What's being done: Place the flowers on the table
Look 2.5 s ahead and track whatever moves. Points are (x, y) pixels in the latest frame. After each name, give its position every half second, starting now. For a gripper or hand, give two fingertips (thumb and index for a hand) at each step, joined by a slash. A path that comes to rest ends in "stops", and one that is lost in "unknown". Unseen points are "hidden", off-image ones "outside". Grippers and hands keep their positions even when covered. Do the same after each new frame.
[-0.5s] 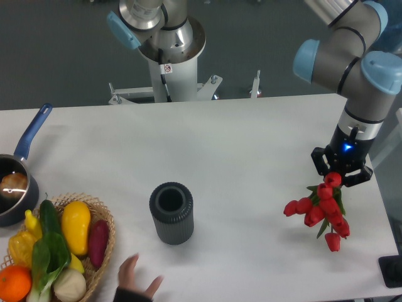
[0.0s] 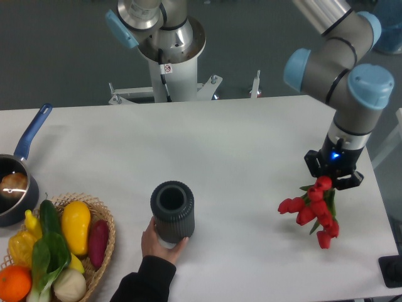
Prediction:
red tulip bouquet: (315, 206) (278, 193) (260, 191) stops
dark ribbed cylindrical vase: (173, 211) (151, 208) stops
black robot gripper: (322, 186)/(329, 189) (285, 175)/(291, 179) (269, 167)/(291, 182) (279, 171)/(306, 188) (288, 175)/(320, 193) (294, 177)/(328, 196)
human hand: (187, 238)/(153, 218) (166, 235)/(133, 218) outside outside outside outside

